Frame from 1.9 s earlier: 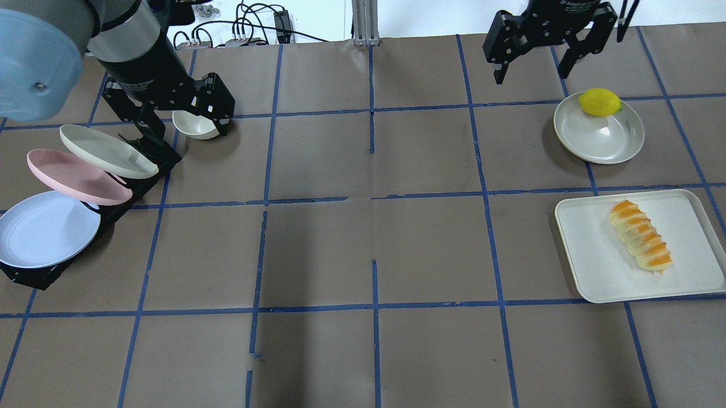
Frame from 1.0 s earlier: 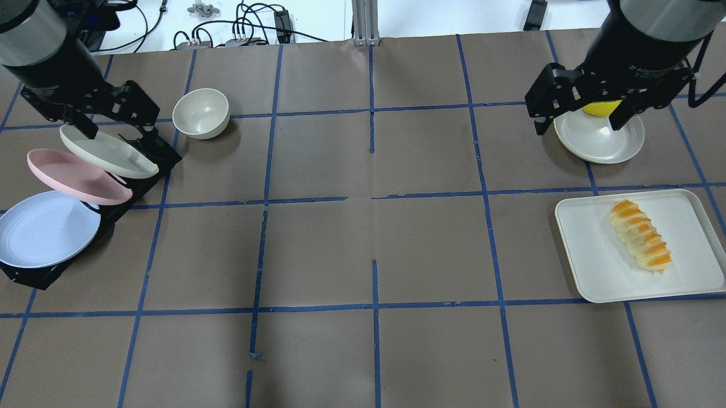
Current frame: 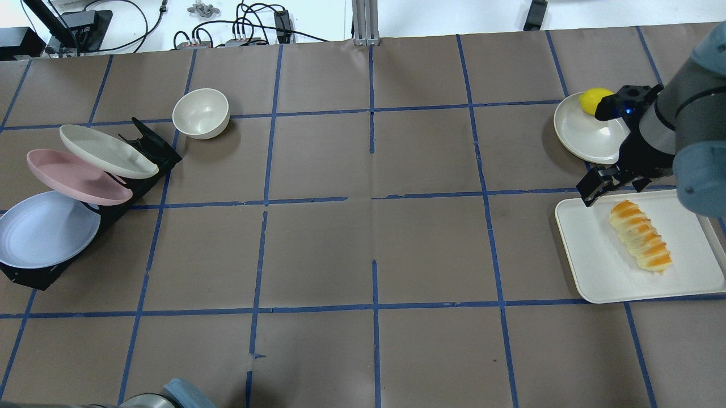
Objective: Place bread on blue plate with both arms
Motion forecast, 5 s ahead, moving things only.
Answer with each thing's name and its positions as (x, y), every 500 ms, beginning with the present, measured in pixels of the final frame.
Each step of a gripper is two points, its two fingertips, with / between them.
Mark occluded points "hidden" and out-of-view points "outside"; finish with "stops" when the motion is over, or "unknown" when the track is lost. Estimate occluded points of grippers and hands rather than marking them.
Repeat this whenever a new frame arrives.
bread roll: (641, 236) (641, 236) (641, 236) (641, 236) (641, 236) (640, 237) (645, 234) (648, 206) (617, 162) (573, 147) (547, 150)
blue plate: (48, 229) (48, 229) (48, 229) (48, 229) (48, 229) (47, 231) (40, 228) (17, 232) (3, 226) (5, 209) (92, 183)
robot's left gripper: outside outside outside (2, 213)/(23, 217) (9, 213)/(28, 217) (16, 216)/(25, 218) (3, 209)/(5, 209) outside outside outside (60, 152)/(62, 153)
robot's right gripper: (586, 200)/(634, 188) (592, 228)/(633, 214) (599, 231)/(640, 215) (622, 239)/(660, 219) (623, 235)/(658, 215) (618, 236)/(645, 221) (631, 229)/(640, 224) (641, 197)/(646, 195) (606, 152)/(612, 150) (563, 129)/(570, 128) (538, 134)/(545, 134)

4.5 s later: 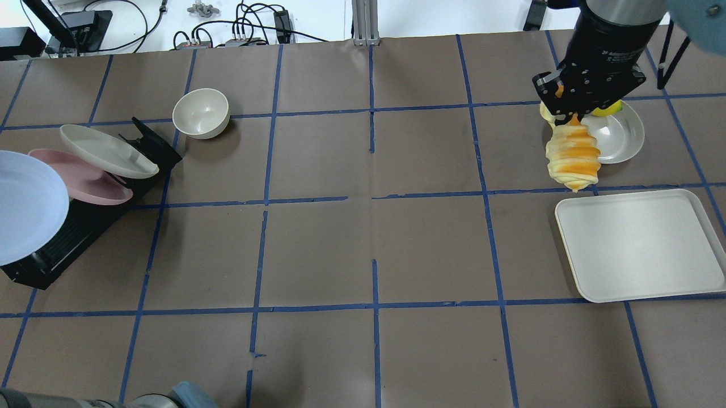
bread roll: (571, 146) (546, 151) (537, 156) (514, 160) (490, 161) (466, 162) (430, 180) (399, 198) (375, 211) (372, 206) (363, 199)
blue plate: (6, 207) (100, 183) (238, 181) (321, 183) (356, 187) (371, 191) stops
robot's left gripper: outside (69, 152)/(71, 152) (208, 155)/(210, 156) (297, 162)/(300, 162) (330, 165)/(333, 165) (325, 154)/(342, 156) (265, 135)/(303, 139) (202, 133)/(251, 142) (175, 132)/(231, 139) stops
robot's right gripper: (561, 129)/(568, 128) (537, 134)/(544, 134) (528, 140)/(535, 140) (511, 145)/(517, 144) (471, 141)/(477, 140) (459, 142)/(465, 142) (422, 160)/(428, 159) (384, 182)/(389, 181) (372, 195)/(377, 195) (367, 191)/(378, 189) (354, 186)/(391, 179)

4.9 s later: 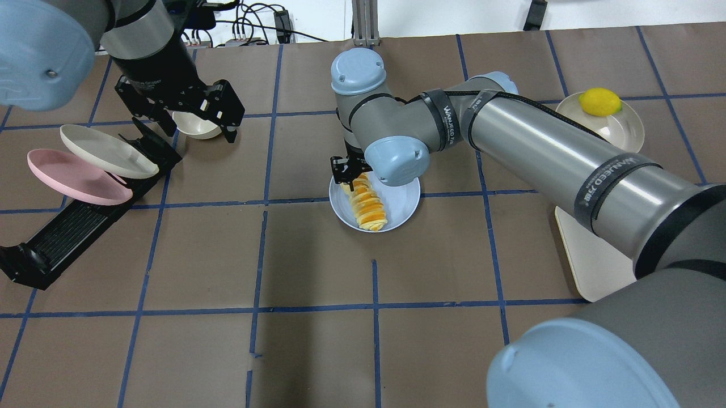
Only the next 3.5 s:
robot's right gripper: (355, 187)/(390, 181) (367, 164)/(408, 159) (420, 135)/(468, 134) (479, 85)/(533, 84) (501, 81)/(562, 80) (500, 88)/(563, 88) stops

